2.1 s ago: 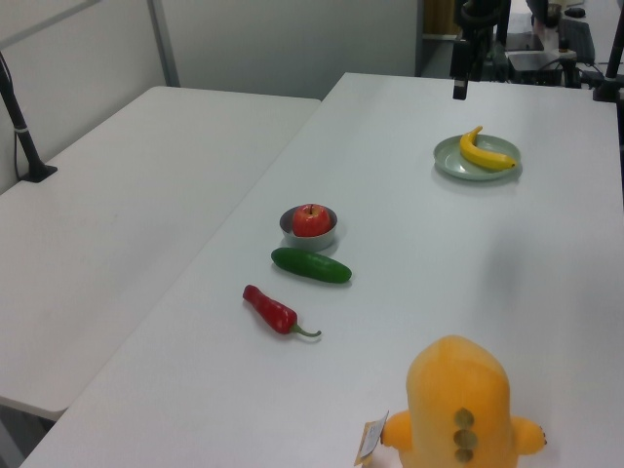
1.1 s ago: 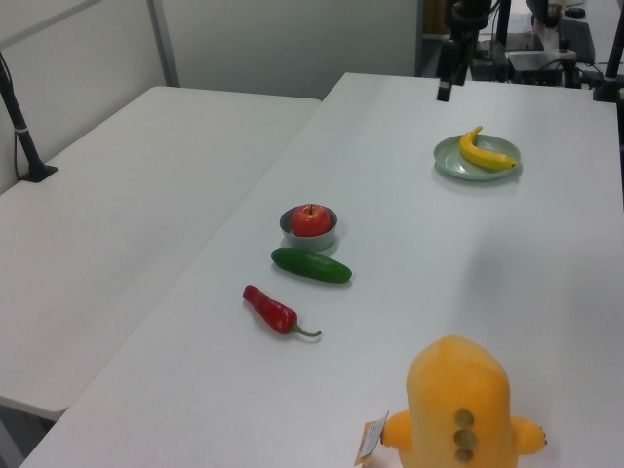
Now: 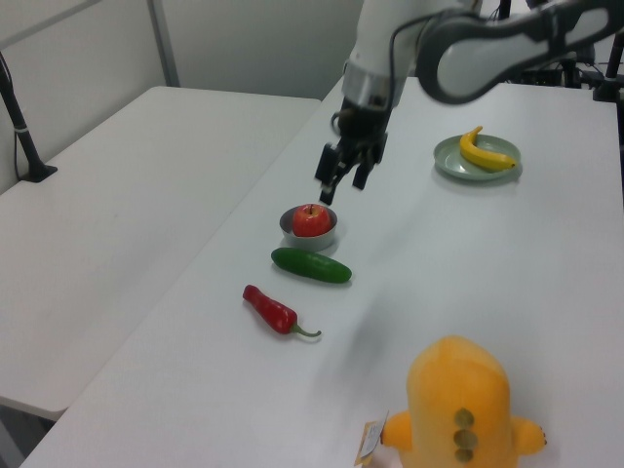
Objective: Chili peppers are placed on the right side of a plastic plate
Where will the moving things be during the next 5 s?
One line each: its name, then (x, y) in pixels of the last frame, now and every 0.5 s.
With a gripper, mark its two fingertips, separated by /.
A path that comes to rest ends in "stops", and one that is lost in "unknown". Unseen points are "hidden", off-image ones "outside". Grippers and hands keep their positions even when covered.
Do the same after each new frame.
red chili pepper: (276, 313) (276, 313) (276, 313) (276, 313) (276, 313) (276, 311) (277, 295) (279, 262) (316, 225) (369, 188) (420, 154)
gripper: (359, 187)/(329, 200) (326, 235)/(289, 248) (310, 259)/(271, 271) (302, 278)/(263, 289) (297, 293)/(259, 307) (292, 301)/(259, 316) (275, 304)/(261, 313) (270, 262)/(255, 269) (313, 224)/(300, 232) (370, 190)/(359, 198) (416, 159)/(409, 168)

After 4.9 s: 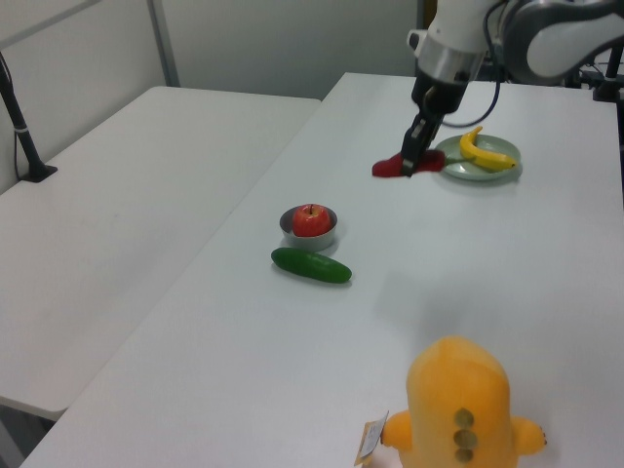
red chili pepper: (413, 164) (450, 107) (479, 81) (493, 85) (502, 80) (501, 88) (496, 98) (486, 105) (481, 129) stops
gripper: (412, 168)/(405, 177) (450, 110)/(445, 119) (481, 83)/(478, 91) (496, 88)/(492, 96) (506, 82)/(503, 90) (507, 89)/(504, 97) (500, 97)/(496, 106) (488, 105)/(485, 115) (487, 106)/(483, 123) (485, 102)/(480, 124) (479, 81)/(464, 100)

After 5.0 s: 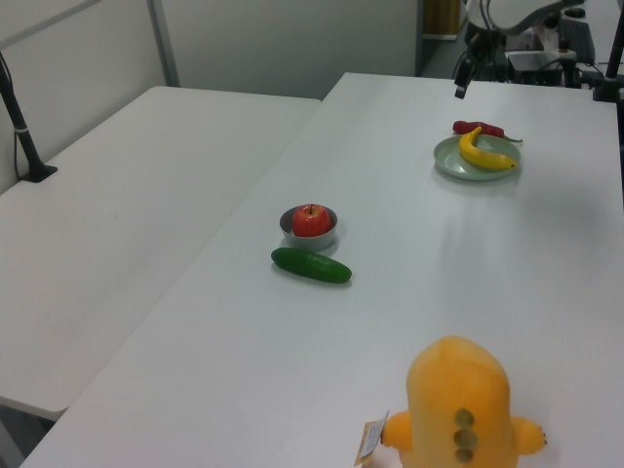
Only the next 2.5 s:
gripper: (478, 79)/(463, 98) (473, 78)/(455, 94) (453, 107)/(438, 125) (449, 119)/(435, 138) (455, 124)/(446, 144) (458, 124)/(449, 144)

